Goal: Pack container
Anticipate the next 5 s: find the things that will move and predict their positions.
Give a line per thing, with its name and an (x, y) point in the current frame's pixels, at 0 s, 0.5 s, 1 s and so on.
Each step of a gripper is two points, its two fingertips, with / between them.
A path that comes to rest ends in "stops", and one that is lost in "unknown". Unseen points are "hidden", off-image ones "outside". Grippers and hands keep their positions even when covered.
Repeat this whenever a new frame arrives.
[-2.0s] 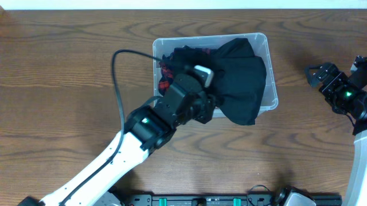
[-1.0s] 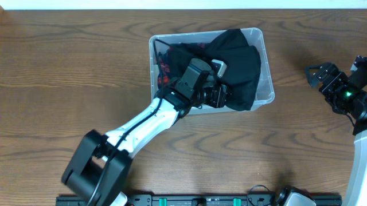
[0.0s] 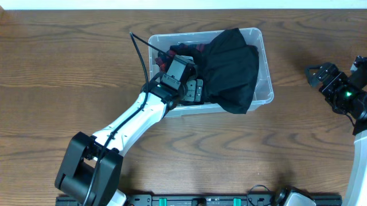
robot's left gripper: (177, 81)/(200, 85) (196, 59)/(222, 68) (226, 76)/(247, 87) (224, 78)/(246, 90) (232, 93)/(241, 98) (240, 91)/(242, 92) (236, 83)/(242, 86) (237, 84)/(242, 86) (215, 80)/(235, 90) (106, 84)/(145, 84) (64, 127)/(106, 122)

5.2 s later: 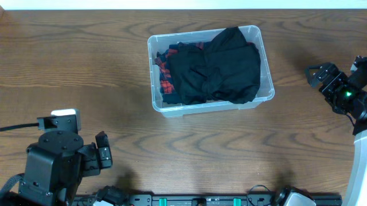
robot's left gripper: (62, 137)/(105, 132) (60, 116)/(101, 111) (86, 133)/(119, 130) (93, 135)/(124, 132) (99, 137)/(128, 133) stops
robot's right gripper: (307, 68)/(324, 87) (307, 68)/(324, 87) (307, 68)/(324, 87) (307, 68)/(324, 87) (307, 68)/(324, 87) (307, 68)/(324, 87) (307, 68)/(324, 87) (287, 71)/(320, 77) (276, 103)/(312, 100) (285, 109)/(320, 111) (272, 113)/(303, 114)

